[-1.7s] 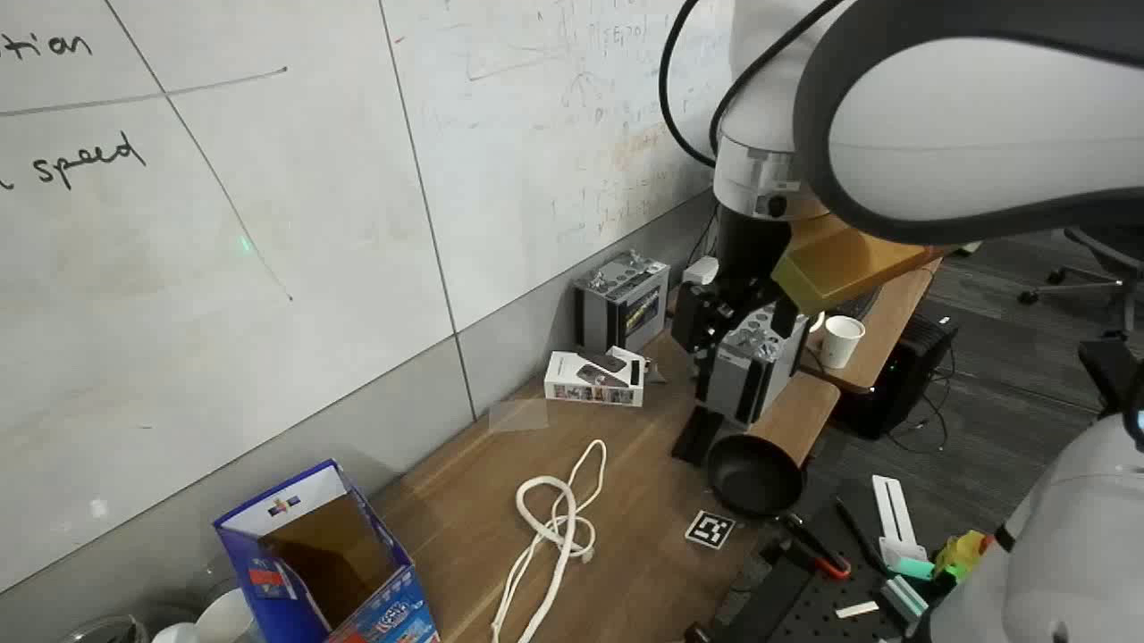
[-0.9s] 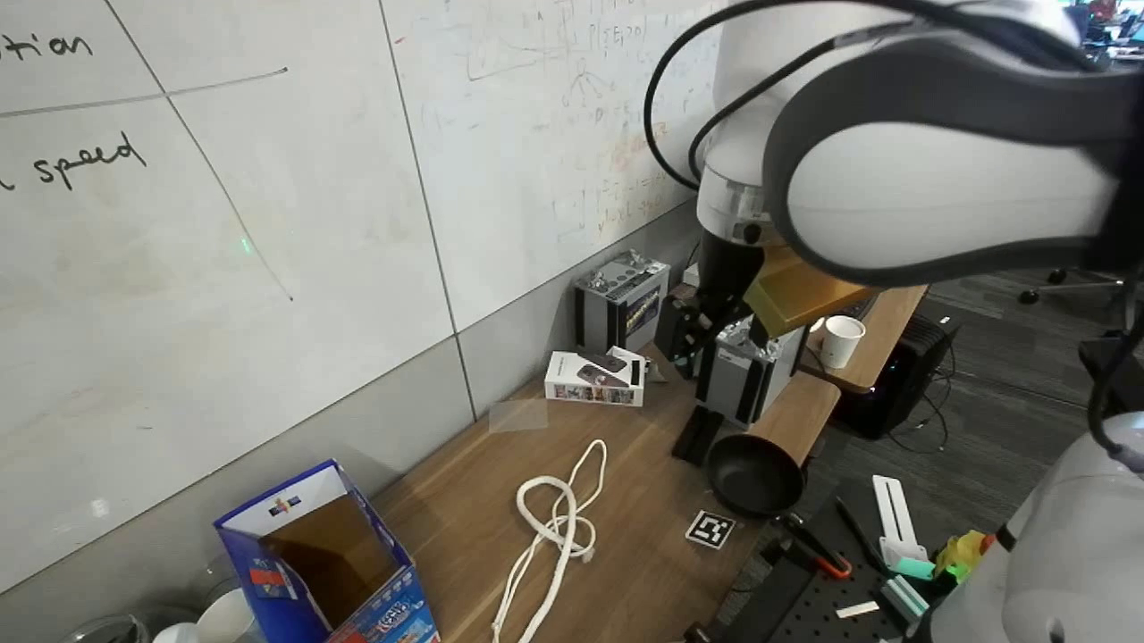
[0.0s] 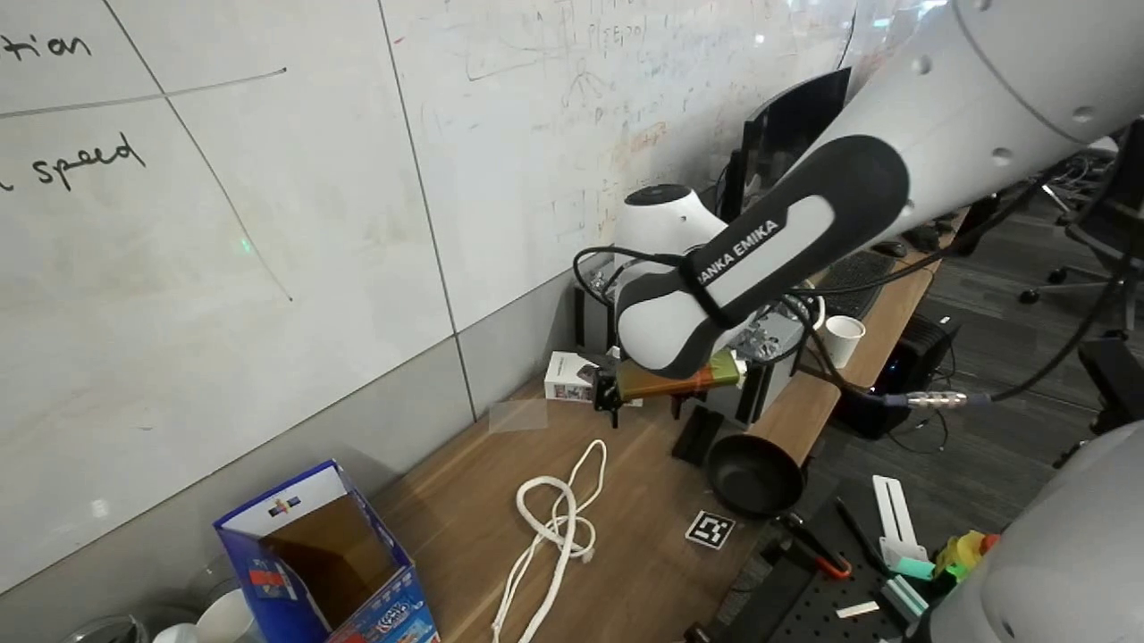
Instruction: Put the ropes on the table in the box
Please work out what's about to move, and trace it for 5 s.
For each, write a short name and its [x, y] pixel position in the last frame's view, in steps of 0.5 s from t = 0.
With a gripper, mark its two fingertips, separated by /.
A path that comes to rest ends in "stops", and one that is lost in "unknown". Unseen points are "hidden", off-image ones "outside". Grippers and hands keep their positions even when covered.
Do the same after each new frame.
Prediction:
thick white rope: [552, 545] [552, 545] [552, 545] [552, 545] [552, 545] [552, 545] [552, 545] [552, 545] [550, 545] [540, 544] [526, 541]
gripper: [673, 412]/[617, 422] [617, 442]/[564, 441] [585, 483]/[536, 475] [579, 516]/[533, 504] [580, 528]/[535, 513] [578, 530]/[537, 512] [579, 532]/[539, 512] [580, 536]/[541, 515] [579, 539]/[543, 519] [562, 528]/[548, 520] [551, 521]/[546, 518]

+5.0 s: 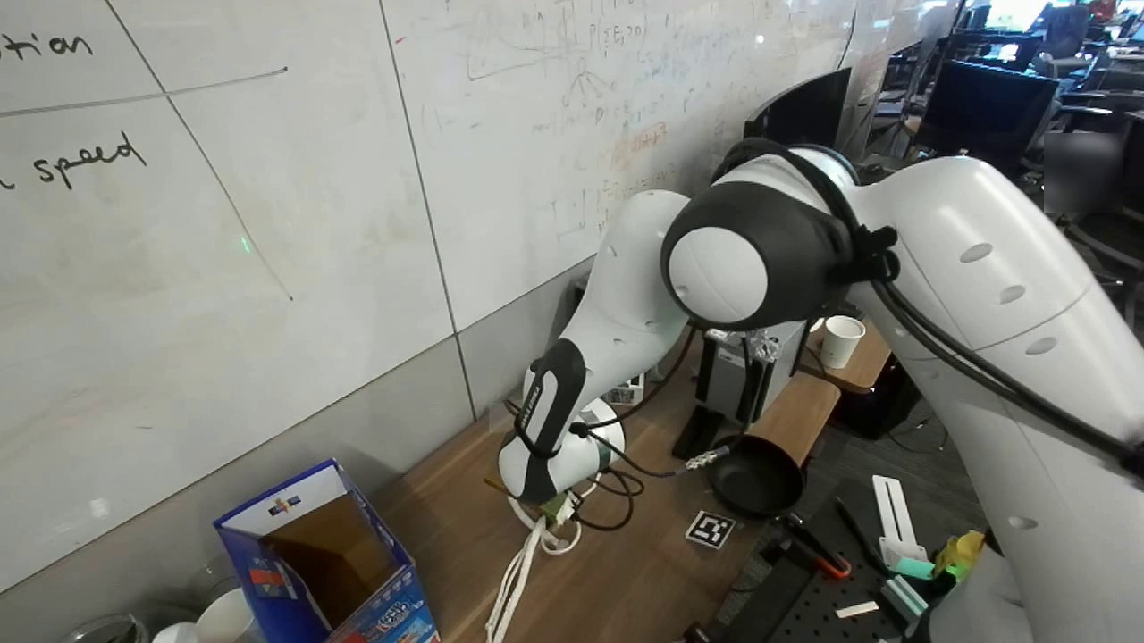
thick white rope: [526, 541] [487, 521] [434, 480] [377, 440] [300, 445] [296, 459] [298, 465] [300, 467] [313, 521] [331, 563] [347, 582]
thin white rope: [542, 530] [511, 522] [505, 522] stops
gripper: [551, 521]/[546, 518] [504, 488]/[499, 485] [447, 423]/[440, 421] [363, 359]/[354, 357] [272, 355]/[260, 354] [232, 375]/[219, 375] [265, 379]/[253, 381] [263, 388]/[252, 390] [261, 400]/[244, 404] [304, 396]/[235, 415] [395, 370]/[318, 384]

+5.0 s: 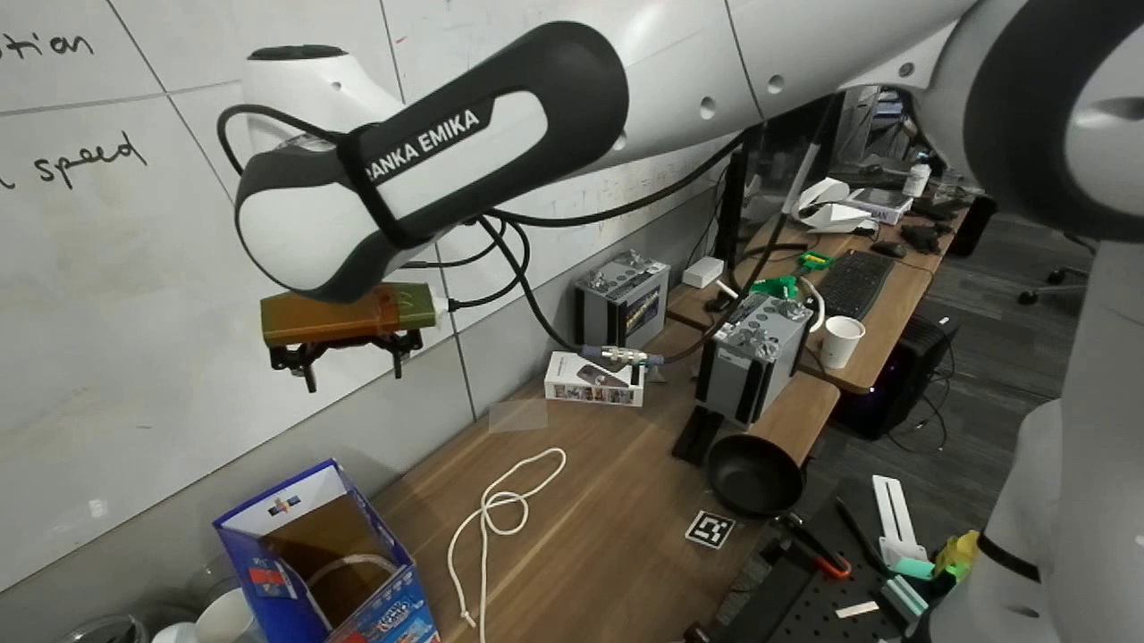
gripper: [395, 370]/[318, 384] [487, 393]/[424, 395] [526, 447]/[474, 443] [524, 479]/[476, 471] [513, 500]/[467, 491] [513, 517]/[469, 509] [513, 515]/[470, 508] [513, 511]/[471, 505] [515, 509]/[473, 503] [514, 507]/[473, 502] [500, 502]/[480, 500]

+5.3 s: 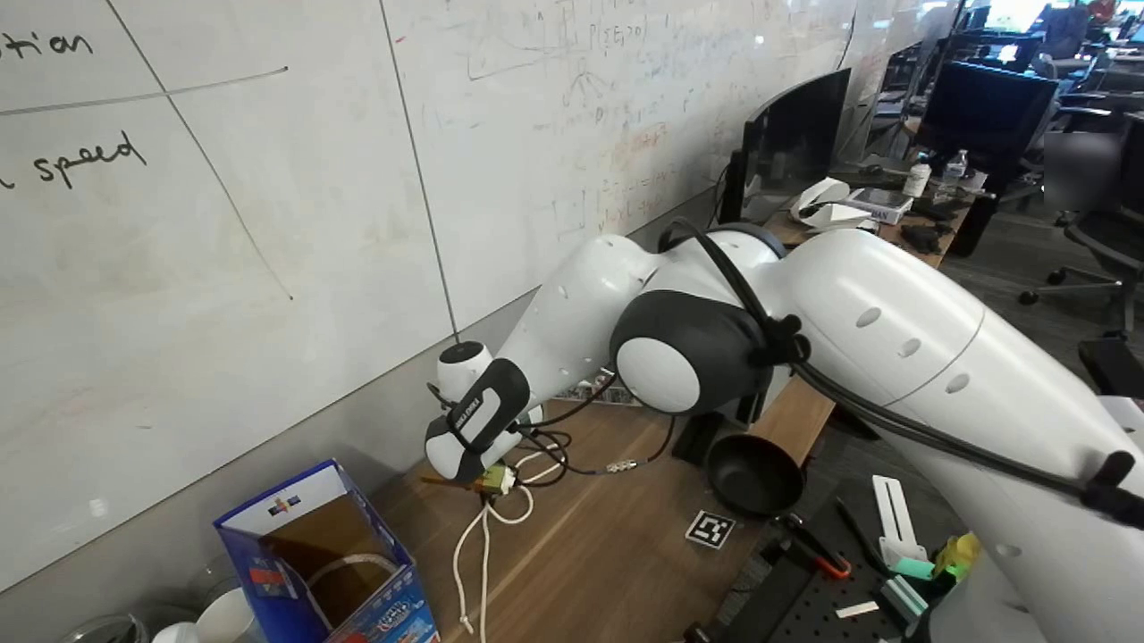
thin white rope: [500, 522] [477, 550] [444, 515] [408, 463] [373, 412] [321, 430] [267, 458] [231, 488] [272, 525] [312, 562] [341, 589]
gripper: [494, 500]/[488, 499] [475, 526]/[471, 525] [453, 520]/[450, 519] [423, 452]/[419, 451] [357, 371]/[352, 370] [267, 309]/[260, 309] [195, 346]/[186, 346] [176, 423]/[168, 424] [217, 471]/[210, 473] [274, 473]/[245, 482] [399, 435]/[343, 469]

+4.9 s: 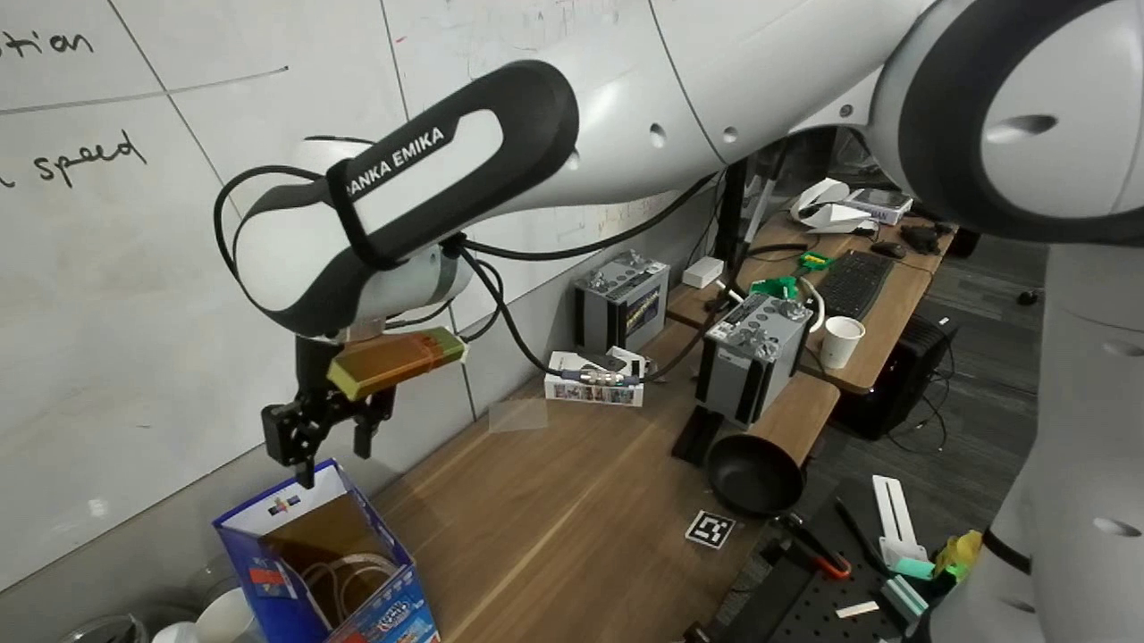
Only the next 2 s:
gripper: [363, 453]/[312, 480] [489, 377]/[434, 421] [591, 337]/[530, 385] [701, 332]/[643, 381] [748, 339]/[699, 380]

